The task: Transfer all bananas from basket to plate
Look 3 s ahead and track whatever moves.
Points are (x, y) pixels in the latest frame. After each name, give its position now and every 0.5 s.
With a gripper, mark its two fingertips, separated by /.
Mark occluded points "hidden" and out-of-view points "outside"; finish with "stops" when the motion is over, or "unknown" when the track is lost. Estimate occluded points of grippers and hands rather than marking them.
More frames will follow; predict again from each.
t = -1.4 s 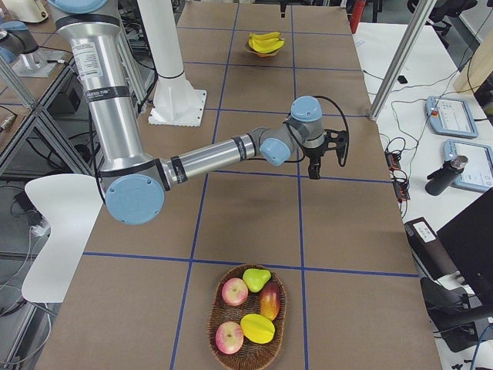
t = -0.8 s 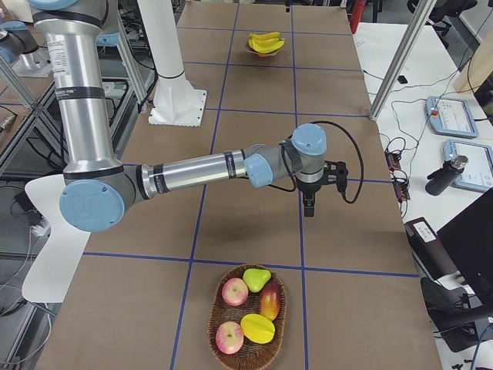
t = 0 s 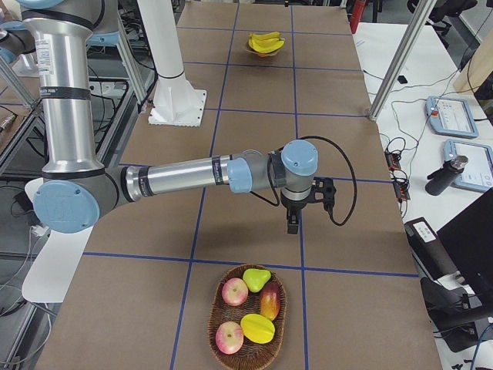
robot's right gripper: (291, 204)/(291, 230) (289, 206)/(289, 231) (287, 205)/(286, 231) (283, 204)/(282, 230) (278, 206)/(278, 231) stops

